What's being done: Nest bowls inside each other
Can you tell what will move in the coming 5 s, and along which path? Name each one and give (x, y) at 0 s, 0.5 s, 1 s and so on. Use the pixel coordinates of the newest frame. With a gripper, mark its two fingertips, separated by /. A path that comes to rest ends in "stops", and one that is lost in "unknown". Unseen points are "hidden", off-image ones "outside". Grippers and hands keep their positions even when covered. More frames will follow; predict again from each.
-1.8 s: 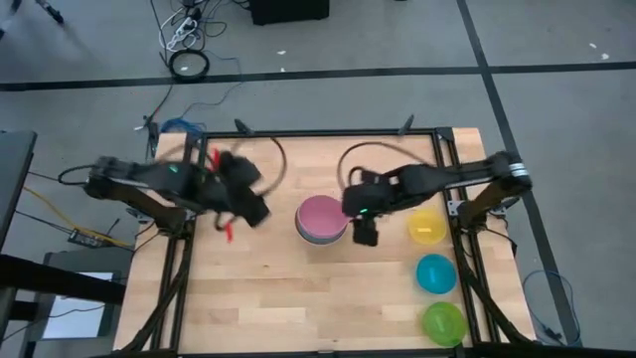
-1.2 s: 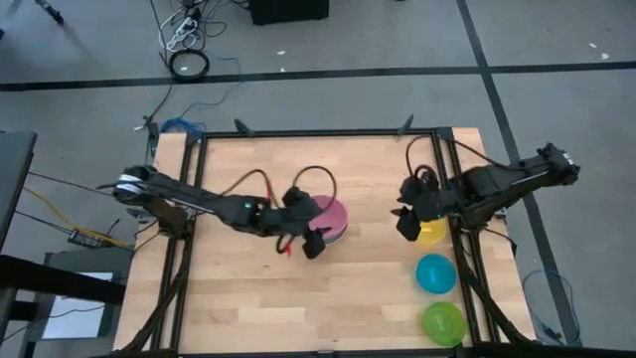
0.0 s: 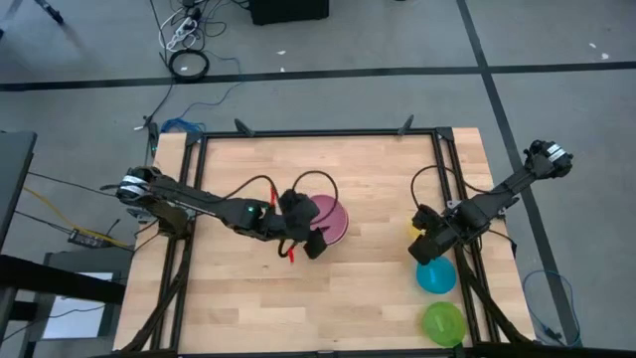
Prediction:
translucent yellow bowl: (427, 227) (425, 228) (417, 227) (408, 226) (359, 209) (324, 217) stops
robot's left gripper: (319, 210)/(329, 227) (325, 193)/(334, 213) (309, 177)/(319, 200) (267, 157)/(281, 178) (259, 155)/(274, 176) (257, 158)/(271, 178) (256, 162)/(271, 182) (256, 160)/(272, 180) (265, 182)/(280, 201) (289, 189)/(303, 208) (297, 189)/(310, 209)
robot's right gripper: (418, 244)/(425, 237) (418, 243)/(425, 237) (421, 246)/(424, 242) (398, 237)/(398, 237) (356, 226)/(356, 226) (321, 235)/(321, 235) (321, 232)/(322, 223) (331, 243)/(332, 236) (389, 258)/(391, 250) (418, 279)/(425, 270) (418, 291)/(425, 283)

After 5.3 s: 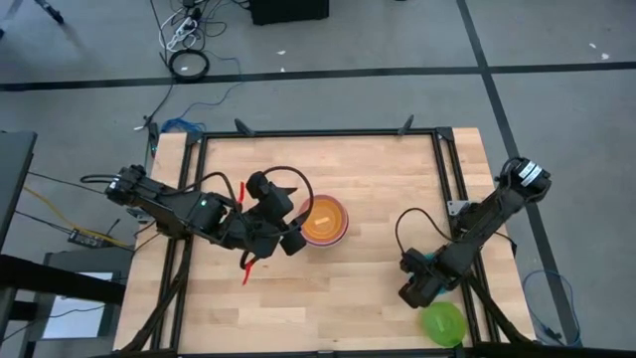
translucent blue bowl: (433, 273) (386, 243) (338, 225) (326, 214) (329, 217) (326, 224) stops
translucent green bowl: (444, 324) (444, 324) (444, 324) (444, 324) (444, 324) (444, 324) (444, 324) (444, 324) (444, 324) (441, 323) (421, 312)
robot's left gripper: (297, 188)/(311, 209) (297, 188)/(310, 209) (297, 186)/(310, 206) (296, 189)/(308, 211) (293, 192)/(305, 213) (293, 191)/(305, 213) (288, 197)/(300, 218) (303, 202)/(312, 226) (307, 220)/(312, 246) (307, 231)/(310, 257) (309, 233)/(312, 259)
robot's right gripper: (415, 286)/(419, 282) (378, 258)/(378, 258) (336, 245)/(336, 245) (323, 233)/(323, 233) (328, 235)/(328, 235) (324, 245)/(324, 234) (388, 266)/(389, 255) (415, 322)/(420, 312) (432, 345)/(439, 338) (426, 342)/(433, 335) (411, 327)/(411, 327)

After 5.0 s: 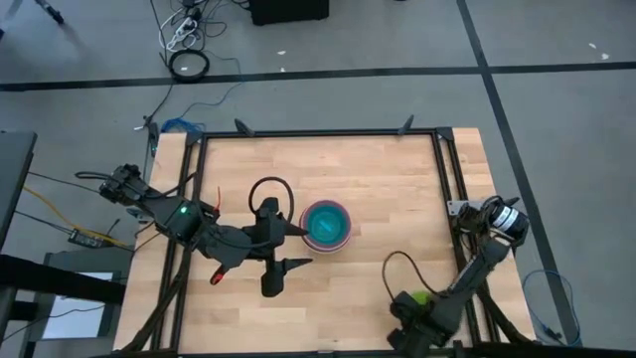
translucent green bowl: (421, 312) (373, 258) (335, 227) (329, 222) stops
robot's left gripper: (309, 233)/(312, 259) (301, 216)/(308, 241) (291, 212)/(297, 238) (266, 203)/(273, 231) (265, 204)/(272, 232) (267, 210)/(274, 237) (247, 195)/(255, 220) (203, 183)/(208, 210) (213, 197)/(218, 219) (226, 210)/(231, 228) (232, 212)/(237, 228)
robot's right gripper: (411, 327)/(411, 327) (367, 271)/(367, 271) (318, 237)/(318, 237) (320, 237)/(320, 237) (315, 240)/(315, 239) (307, 241)/(313, 233) (297, 231)/(299, 222) (388, 206)/(389, 197) (407, 211)/(410, 205) (398, 216)/(401, 211) (399, 215)/(402, 211)

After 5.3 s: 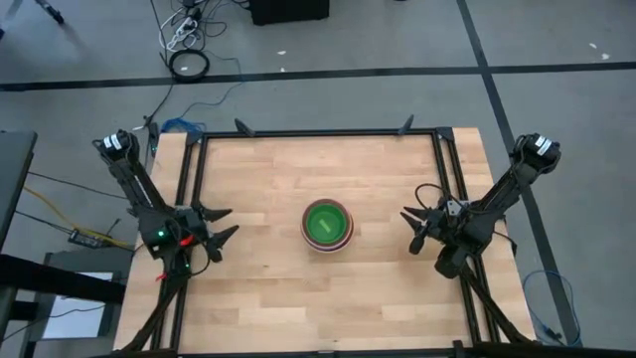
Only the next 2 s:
robot's left gripper: (233, 210)/(240, 226) (236, 208)/(243, 224) (236, 206)/(244, 223) (239, 219)/(245, 235) (242, 231)/(246, 247)
robot's right gripper: (401, 213)/(403, 209) (402, 212)/(404, 209) (402, 212)/(404, 208) (400, 239)/(402, 235) (400, 238)/(402, 235)

